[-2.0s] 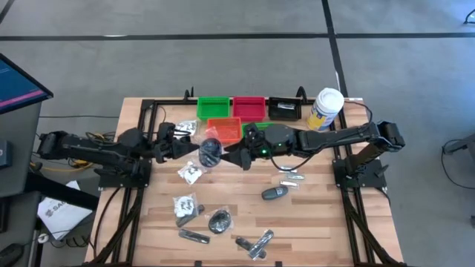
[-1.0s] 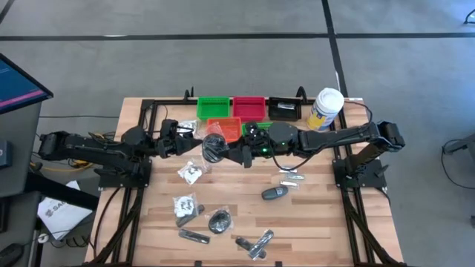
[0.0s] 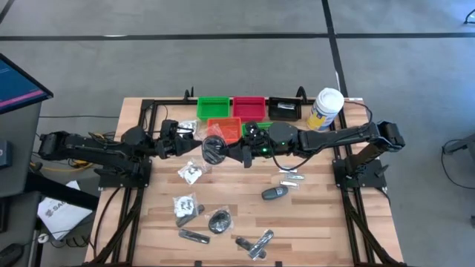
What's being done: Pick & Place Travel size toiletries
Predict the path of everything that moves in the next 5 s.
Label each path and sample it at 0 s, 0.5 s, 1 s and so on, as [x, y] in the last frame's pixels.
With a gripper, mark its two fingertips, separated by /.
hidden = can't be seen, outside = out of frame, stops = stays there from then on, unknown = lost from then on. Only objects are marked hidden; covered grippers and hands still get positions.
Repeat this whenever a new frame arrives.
black round item in clear bag: [214, 148] [213, 150] [213, 150] [212, 151] [211, 146] [210, 142] [212, 138] stops
robot's left gripper: [202, 143]/[202, 143] [202, 144]/[202, 144] [202, 144]/[202, 144] [199, 141]/[196, 141] [200, 138]/[192, 140] [204, 143]/[198, 145] [204, 141]/[199, 143] [206, 134]/[201, 136] [215, 133]/[211, 135] [214, 136]/[213, 137] [213, 139]/[212, 139]
robot's right gripper: [220, 151]/[221, 149] [220, 151]/[221, 149] [220, 150]/[220, 150] [220, 150]/[220, 150] [219, 147]/[219, 146] [219, 143]/[219, 143] [220, 139]/[220, 139] [221, 135]/[221, 135] [222, 135]/[222, 134] [222, 134]/[222, 134] [219, 145]/[220, 143]

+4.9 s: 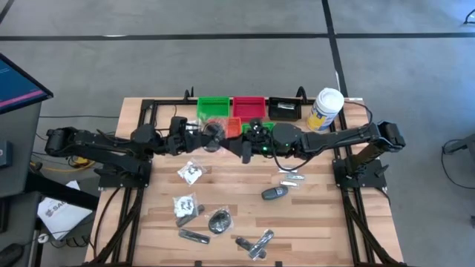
black round item in clear bag: [213, 135] [209, 134] [214, 133] [227, 127] [238, 121] [230, 123] [226, 124] stops
robot's left gripper: [213, 138]/[212, 138] [207, 136]/[207, 136] [212, 136]/[211, 136] [226, 127]/[226, 127] [235, 123]/[235, 123] [226, 126]/[226, 126] [220, 124]/[221, 125] stops
robot's right gripper: [219, 143]/[221, 141] [223, 155]/[224, 151] [234, 152]/[235, 148] [249, 138]/[251, 132] [254, 131]/[259, 126] [255, 122]/[261, 118] [256, 118]/[262, 114] stops

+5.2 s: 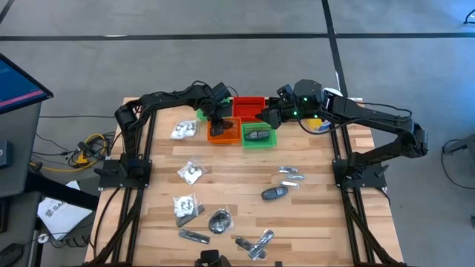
robot's left gripper: [222, 125]/[222, 126] [223, 123]/[224, 124] [222, 119]/[222, 122] [221, 115]/[221, 119] [222, 110]/[222, 115] [221, 105]/[223, 110] [223, 94]/[225, 97] [214, 96]/[215, 98] [199, 116]/[200, 118] [188, 117]/[191, 118] [182, 119]/[189, 118]

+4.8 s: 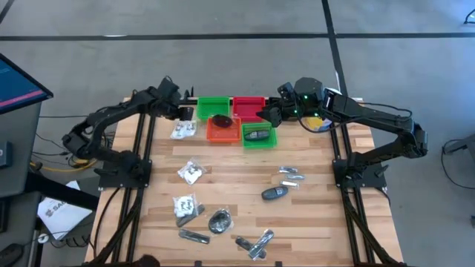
white item in clear packet: [181, 131] [181, 131] [181, 131] [182, 136] [182, 141] [183, 145] [184, 144] [193, 152] [202, 163] [209, 172] [209, 171]
white item in clear packet: [191, 172] [191, 172] [191, 172] [191, 172] [191, 172] [191, 172] [191, 172] [191, 177] [189, 181] [187, 183] [187, 184]
robot's left gripper: [183, 117]/[189, 118] [182, 120]/[189, 120] [177, 121]/[185, 122] [175, 128]/[183, 128] [185, 141]/[191, 144] [187, 142]/[192, 145] [180, 135]/[180, 136] [192, 146]/[192, 146] [207, 161]/[207, 161] [214, 167]/[214, 167] [196, 164]/[196, 164]
robot's right gripper: [256, 113]/[263, 109] [256, 113]/[263, 109] [256, 113]/[263, 109] [256, 113]/[263, 109] [256, 113]/[263, 109] [256, 114]/[263, 109] [256, 114]/[263, 109] [256, 116]/[261, 111] [253, 124]/[259, 118] [236, 166]/[243, 162] [231, 173]/[240, 173]

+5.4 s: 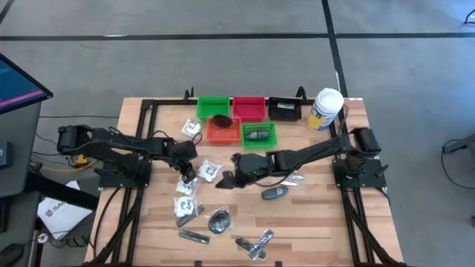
white item in clear packet: [209, 171] [212, 172] [213, 173] [213, 173] [214, 174] [215, 175] [218, 176] [222, 176] stops
robot's left gripper: [193, 171]/[193, 171] [203, 187]/[203, 187] [204, 182]/[204, 182] [204, 168]/[204, 168] [201, 167]/[201, 167] [201, 164]/[201, 164] [205, 186]/[205, 186] [206, 176]/[206, 176] [218, 187]/[218, 187] [214, 166]/[214, 166] [210, 163]/[210, 163]
robot's right gripper: [216, 187]/[223, 186] [215, 189]/[223, 190] [215, 188]/[223, 189] [216, 185]/[225, 186] [216, 187]/[225, 188] [218, 189]/[227, 190] [219, 189]/[228, 189] [220, 191]/[230, 191] [231, 191]/[242, 191] [229, 189]/[240, 190] [229, 188]/[240, 188]

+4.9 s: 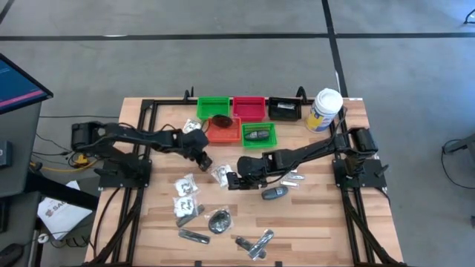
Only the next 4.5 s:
white item in clear packet: [223, 175] [226, 178] [225, 178] [225, 178] [224, 178] [228, 180] [224, 162] [221, 144] [218, 121] [220, 94]
robot's left gripper: [209, 159]/[209, 159] [210, 181]/[210, 181] [210, 170]/[212, 171] [208, 174]/[213, 175] [219, 175]/[223, 176] [223, 180]/[225, 180] [224, 179]/[224, 179] [223, 157]/[223, 157] [219, 117]/[219, 117] [219, 93]/[219, 93]
robot's right gripper: [229, 188]/[240, 188] [230, 188]/[241, 188] [230, 188]/[241, 188] [230, 187]/[240, 187] [230, 187]/[240, 187] [230, 187]/[240, 187] [230, 188]/[240, 188] [221, 190]/[230, 189] [222, 153]/[224, 152] [248, 118]/[246, 113]

